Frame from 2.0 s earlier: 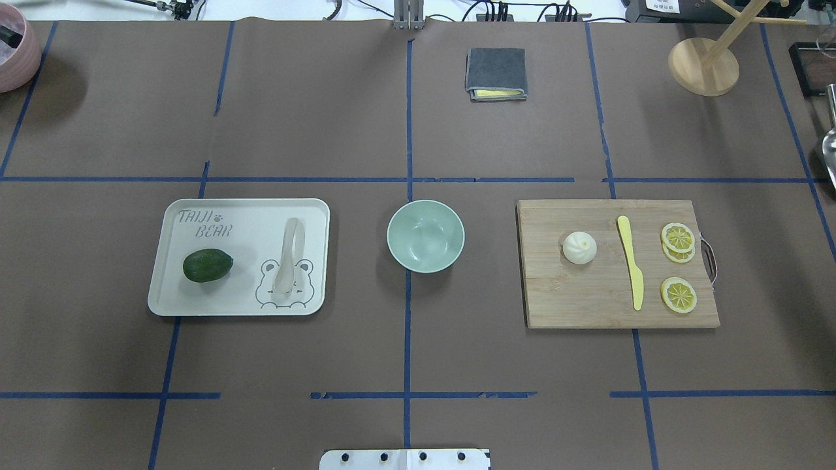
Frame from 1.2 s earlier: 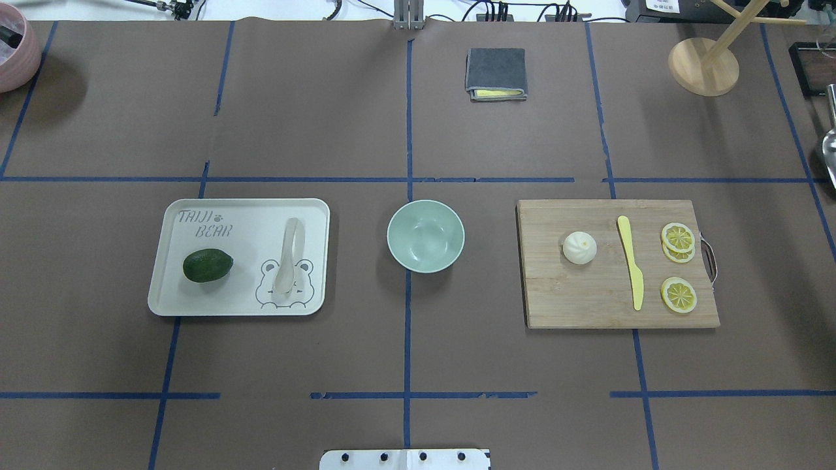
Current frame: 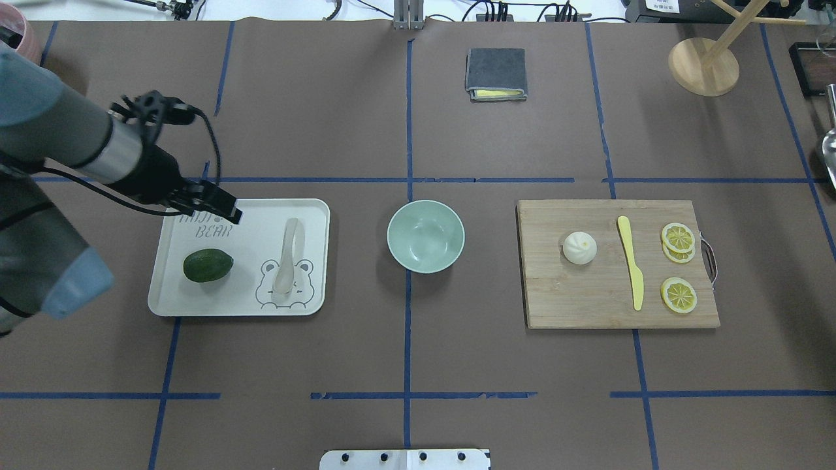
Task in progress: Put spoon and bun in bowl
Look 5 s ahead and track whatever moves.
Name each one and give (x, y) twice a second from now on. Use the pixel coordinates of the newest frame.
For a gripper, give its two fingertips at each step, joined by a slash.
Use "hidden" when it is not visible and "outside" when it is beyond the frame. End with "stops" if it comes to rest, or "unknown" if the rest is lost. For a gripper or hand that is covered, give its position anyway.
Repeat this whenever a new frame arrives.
white ceramic spoon: (286, 261) (286, 261) (286, 261) (286, 261) (286, 261) (286, 261) (286, 261) (286, 259) (310, 247) (384, 230) (409, 229)
robot's left gripper: (197, 212)/(239, 219) (241, 233)/(286, 240) (251, 228)/(296, 236) (260, 228)/(301, 235) (268, 228)/(305, 235) (275, 232)/(301, 236) (276, 234)/(300, 239) (283, 237)/(296, 239) (309, 227)/(317, 228) (384, 202)/(393, 203) (419, 196)/(427, 197)

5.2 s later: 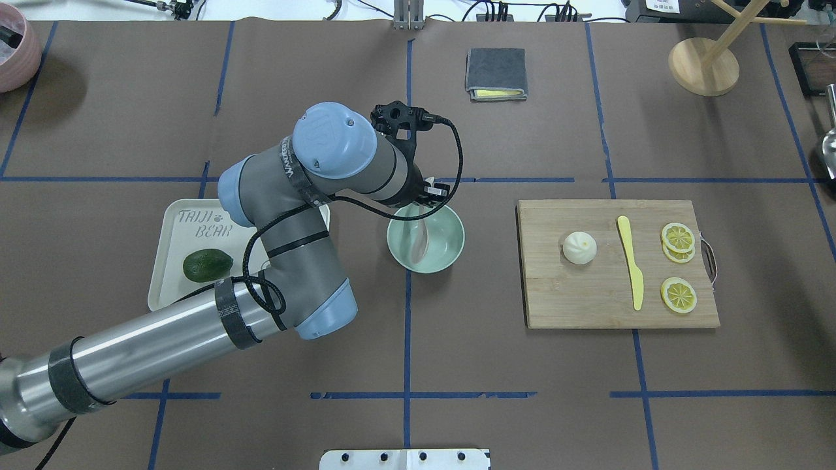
white steamed bun: (579, 247) (579, 247) (579, 247) (579, 247) (579, 247) (579, 247) (568, 245) (524, 233) (457, 211) (450, 225) (442, 239)
robot's left gripper: (420, 199)/(429, 200) (394, 181)/(437, 186) (301, 168)/(346, 179) (229, 128)/(274, 145) (222, 121)/(268, 138) stops
robot's right gripper: (834, 189)/outside (805, 192)/outside (705, 186)/(747, 182) (577, 212)/(624, 213) (549, 236)/(596, 240) (557, 243)/(600, 246) (572, 246)/(586, 247) (523, 229)/(530, 230) (455, 204)/(460, 206) (429, 216)/(433, 218) (416, 226)/(436, 234)

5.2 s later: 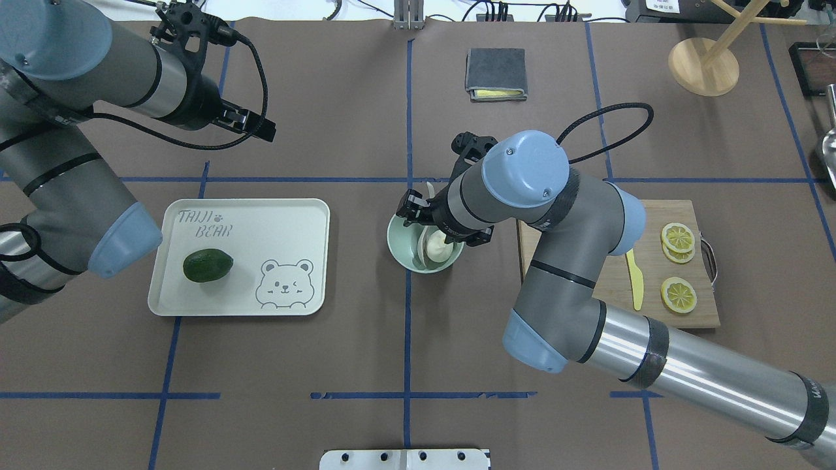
robot's left gripper: (223, 117)/(270, 134) (207, 126)/(254, 143) (125, 124)/(171, 150) outside/(15, 141) outside outside outside outside outside stops
robot's right gripper: (409, 222)/(446, 237) (446, 202)/(491, 223) (615, 186)/(662, 198) (786, 182)/outside outside outside outside outside outside outside outside

